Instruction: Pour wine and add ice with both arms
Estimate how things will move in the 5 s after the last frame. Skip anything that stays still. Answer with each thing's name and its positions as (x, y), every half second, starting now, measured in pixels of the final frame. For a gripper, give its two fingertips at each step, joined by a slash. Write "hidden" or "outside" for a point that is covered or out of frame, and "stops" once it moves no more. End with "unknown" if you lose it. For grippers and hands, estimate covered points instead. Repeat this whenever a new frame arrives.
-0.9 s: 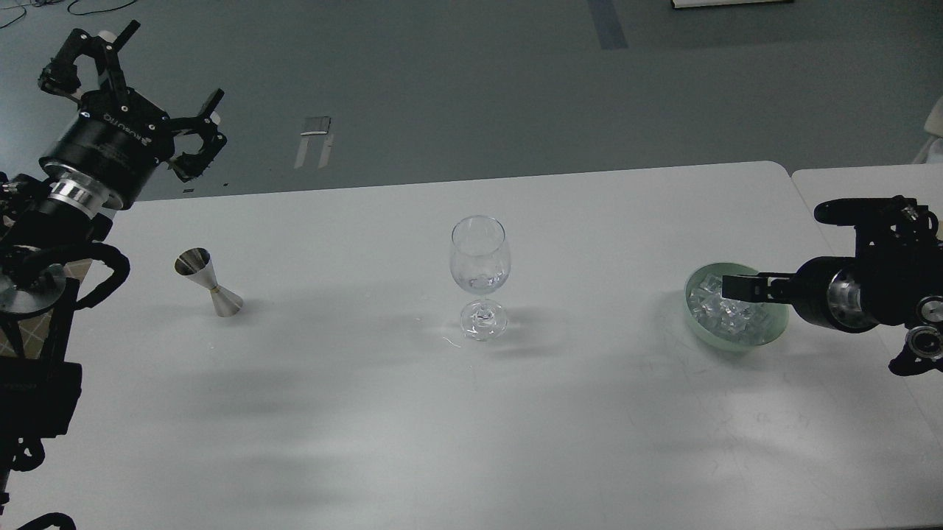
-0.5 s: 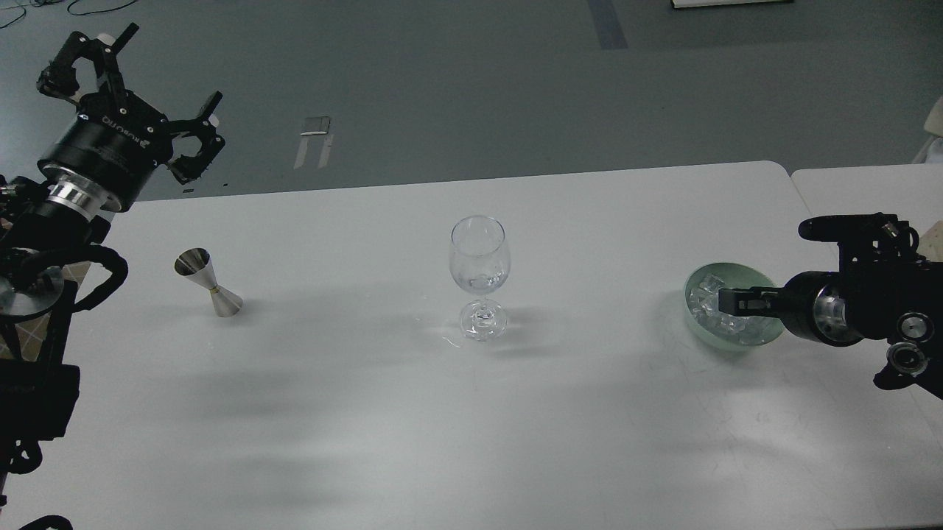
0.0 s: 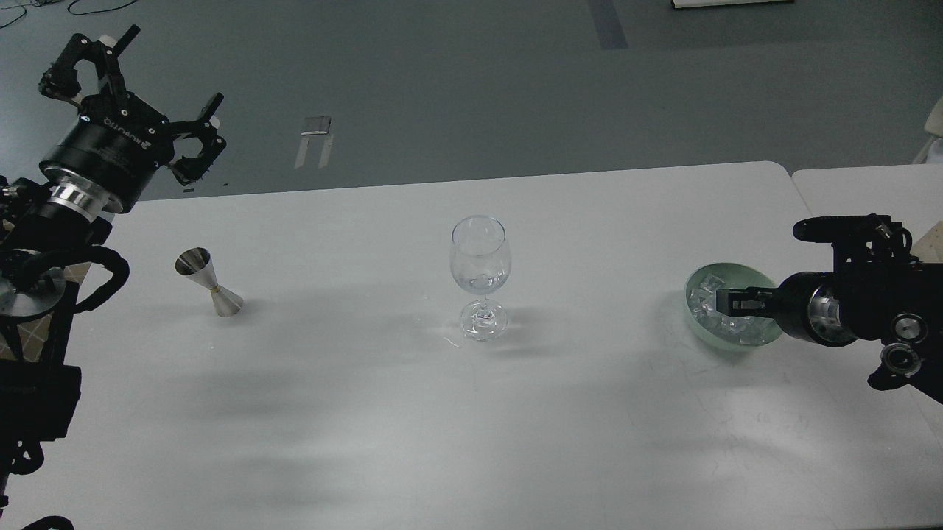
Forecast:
clear ice cube: (725, 294) (725, 294) (723, 293) (721, 291) (688, 252) (602, 181) (512, 176) (484, 191) (477, 201) (479, 264) (480, 282)
robot's right gripper: (719, 300)/(758, 299) (714, 311)/(744, 311) (727, 312)/(727, 312) (724, 309)/(724, 309) (728, 233)/(728, 233) (608, 177)/(608, 177) (499, 194)/(499, 194) (481, 208)/(481, 208) (469, 221)/(482, 219) (468, 222)/(496, 216) (449, 197)/(510, 190)

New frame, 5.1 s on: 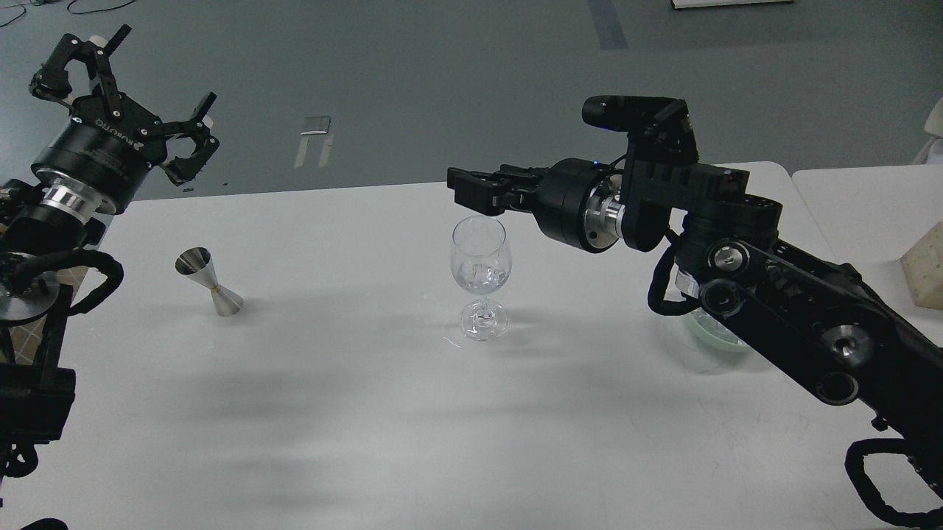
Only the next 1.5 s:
robot's left gripper: (126, 31)/(205, 92) (127, 30)/(208, 89) (126, 43)/(205, 99) (143, 58)/(218, 106)
robot's right gripper: (446, 173)/(508, 170) (493, 67)/(539, 106) outside/(612, 37) outside

